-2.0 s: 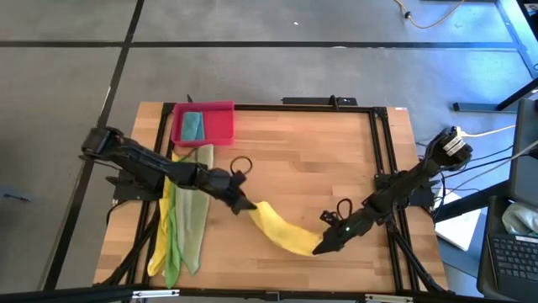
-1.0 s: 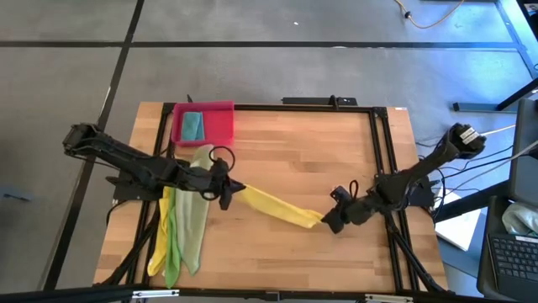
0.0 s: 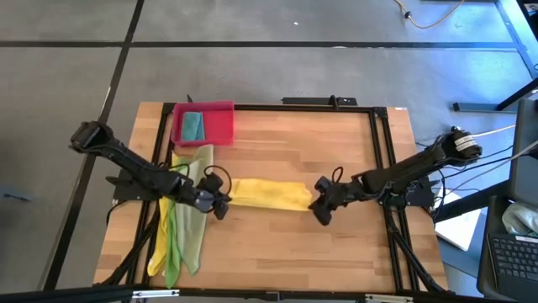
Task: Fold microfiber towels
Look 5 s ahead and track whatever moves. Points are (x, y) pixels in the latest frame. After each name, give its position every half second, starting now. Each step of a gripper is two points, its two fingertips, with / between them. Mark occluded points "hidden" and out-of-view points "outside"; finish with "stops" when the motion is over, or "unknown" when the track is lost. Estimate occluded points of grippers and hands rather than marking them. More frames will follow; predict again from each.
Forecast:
yellow microfiber towel: (269, 194) (266, 186) (265, 171) (259, 208) (253, 214) (253, 214) (253, 214) (253, 214) (261, 209) (269, 204) (277, 199)
robot's left gripper: (232, 199)/(232, 199) (235, 178)/(235, 178) (228, 179)/(228, 179) (223, 225)/(223, 226) (217, 239)/(217, 240) (218, 234)/(219, 235) (224, 230)/(225, 231) (228, 224)/(228, 224) (222, 230)/(223, 232) (217, 230)/(219, 234) (221, 214)/(224, 219)
robot's right gripper: (308, 208)/(309, 207) (302, 180)/(302, 180) (305, 190)/(305, 190) (309, 223)/(310, 221) (307, 220)/(310, 216) (302, 203)/(303, 199) (280, 187)/(280, 182) (274, 194)/(274, 194) (273, 189)/(273, 189) (288, 188)/(288, 188) (310, 185)/(310, 185)

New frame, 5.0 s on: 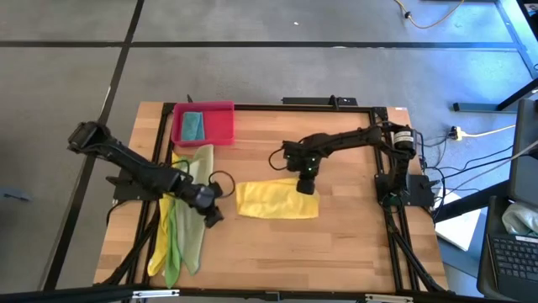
robot's left gripper: (221, 214)/(224, 219) (240, 173)/(242, 178) (256, 170)/(256, 175) (261, 173)/(261, 178) (260, 180)/(259, 185) (265, 172)/(263, 177) (262, 174)/(261, 179) (262, 177)/(261, 182) (263, 175)/(263, 178) (260, 176)/(260, 180) (259, 177)/(258, 181)
robot's right gripper: (310, 185)/(310, 185) (307, 176)/(307, 175) (317, 182)/(319, 177) (330, 189)/(332, 185) (335, 197)/(338, 194) (332, 199)/(335, 196) (331, 202)/(333, 199) (329, 199)/(332, 196) stops

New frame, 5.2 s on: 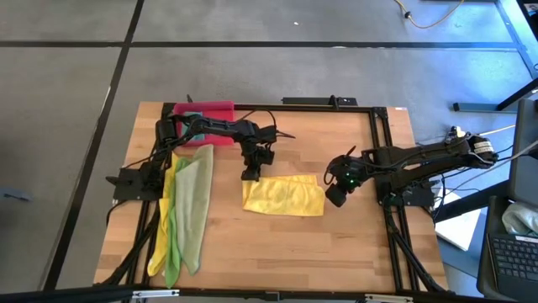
yellow microfiber towel: (283, 195) (282, 195) (281, 196) (279, 196) (275, 196) (271, 197) (266, 195) (262, 194) (258, 192) stops
robot's left gripper: (259, 177)/(258, 181) (257, 178)/(257, 180) (255, 180)/(255, 181) (250, 183)/(250, 183) (250, 180)/(250, 180) (242, 186)/(242, 186) (239, 182)/(239, 182) (236, 181)/(236, 181) (230, 180)/(230, 180) (220, 190)/(220, 190) (225, 184)/(225, 184)
robot's right gripper: (327, 198)/(330, 194) (327, 196)/(330, 192) (326, 196)/(329, 192) (326, 193)/(329, 190) (319, 190)/(322, 186) (325, 194)/(328, 190) (319, 193)/(322, 190) (318, 192)/(321, 189) (315, 188)/(318, 185) (314, 190)/(317, 188) (296, 173)/(298, 170)

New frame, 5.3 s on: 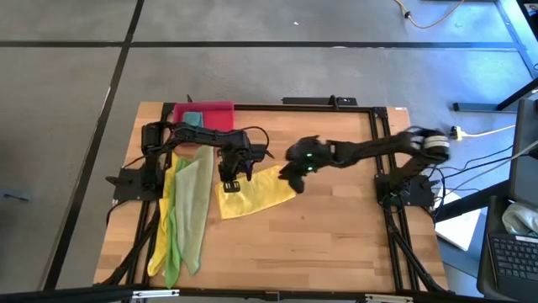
yellow microfiber towel: (255, 192) (257, 192) (260, 193) (266, 192) (275, 191) (285, 190) stops
robot's left gripper: (224, 182)/(224, 182) (223, 182)/(223, 182) (222, 174)/(223, 180) (245, 182)/(247, 188) (246, 187)/(248, 193) (245, 187)/(247, 193) (241, 174)/(243, 181) (248, 157)/(252, 164) (235, 153)/(236, 161) (219, 156)/(218, 165) (218, 160)/(217, 169)
robot's right gripper: (278, 178)/(279, 174) (278, 185)/(279, 181) (283, 188)/(284, 183) (292, 187)/(295, 183) (309, 189)/(311, 185) (309, 189)/(311, 185) (305, 178)/(308, 172) (280, 189)/(279, 182) (254, 185)/(258, 177) (245, 209)/(249, 198) (254, 217)/(257, 207)

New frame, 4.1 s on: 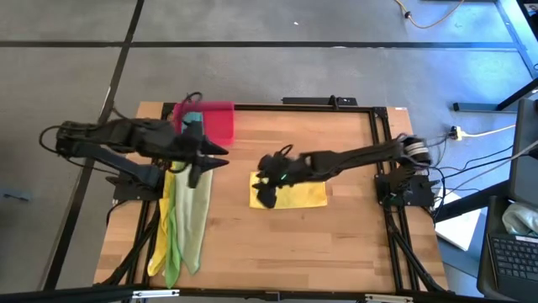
yellow microfiber towel: (288, 189) (288, 189) (288, 189) (288, 189) (288, 190) (286, 192) (277, 198) (270, 206) stops
robot's left gripper: (229, 153)/(230, 162) (218, 158)/(217, 167) (218, 159)/(217, 168) (217, 159)/(217, 168) (217, 159)/(217, 168) (216, 158)/(216, 167) (213, 164)/(213, 172) (215, 159)/(215, 168) (221, 182)/(220, 191) (224, 201)/(222, 209) (219, 208)/(217, 216)
robot's right gripper: (253, 187)/(257, 178) (246, 213)/(250, 202) (253, 217)/(256, 206) (251, 209)/(255, 200) (251, 210)/(255, 201) (252, 206)/(253, 205) (239, 211)/(240, 210) (240, 222)/(240, 221) (240, 222)/(240, 221) (245, 223)/(246, 223) (251, 219)/(251, 218)

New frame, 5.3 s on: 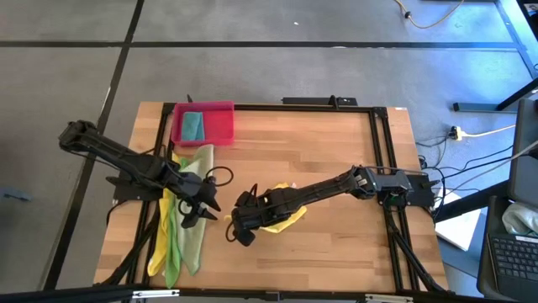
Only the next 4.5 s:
yellow microfiber towel: (271, 210) (271, 210) (271, 210) (272, 208) (273, 209) (273, 211) (277, 209) (280, 210) (282, 209) (282, 205)
robot's left gripper: (220, 212)/(217, 219) (226, 215)/(223, 223) (231, 219)/(228, 226) (231, 218)/(229, 223) (239, 225)/(239, 225) (236, 222)/(236, 222) (249, 213)/(249, 213) (259, 208)/(259, 208) (262, 201)/(262, 201) (263, 198)/(263, 198)
robot's right gripper: (250, 219)/(251, 218) (248, 219)/(249, 219) (248, 219)/(249, 219) (250, 219)/(250, 218) (256, 225)/(256, 225) (266, 239)/(266, 239) (281, 231)/(282, 231) (290, 224)/(290, 223) (286, 209)/(287, 209) (293, 211)/(293, 211)

